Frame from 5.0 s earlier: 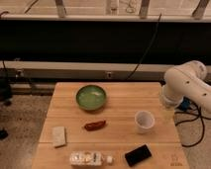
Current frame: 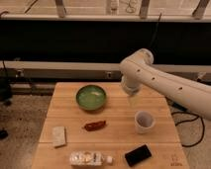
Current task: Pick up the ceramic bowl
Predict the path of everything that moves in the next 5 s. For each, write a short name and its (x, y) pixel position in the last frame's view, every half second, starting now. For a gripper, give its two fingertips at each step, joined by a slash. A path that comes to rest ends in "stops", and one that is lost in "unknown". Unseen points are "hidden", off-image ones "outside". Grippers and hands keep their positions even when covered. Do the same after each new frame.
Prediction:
robot's right gripper: (132, 108)/(121, 89) (130, 108)/(118, 89) (127, 107)/(114, 89) (125, 107)/(111, 90) (123, 107)/(108, 91) (121, 107)/(106, 92) (121, 107)/(105, 92) (120, 107)/(103, 93) (119, 107)/(102, 94) (118, 107)/(102, 95) (117, 107)/(101, 95)

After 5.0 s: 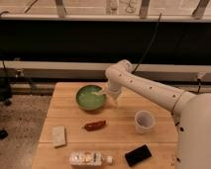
robot's right gripper: (117, 107)/(101, 95) (117, 108)/(100, 96) (116, 108)/(100, 97) (116, 109)/(99, 98) (116, 109)/(99, 98) (116, 109)/(99, 98) (116, 110)/(99, 99) (116, 110)/(100, 99) (116, 110)/(100, 99) (117, 110)/(100, 100) (115, 111)/(98, 101)

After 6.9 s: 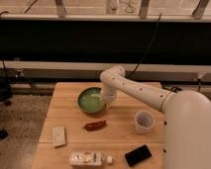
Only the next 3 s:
robot's right gripper: (106, 108)/(105, 108) (106, 107)/(105, 107) (106, 107)/(104, 106) (106, 106)/(105, 105) (106, 105)/(105, 104) (107, 104)/(106, 104) (108, 103)/(107, 102)

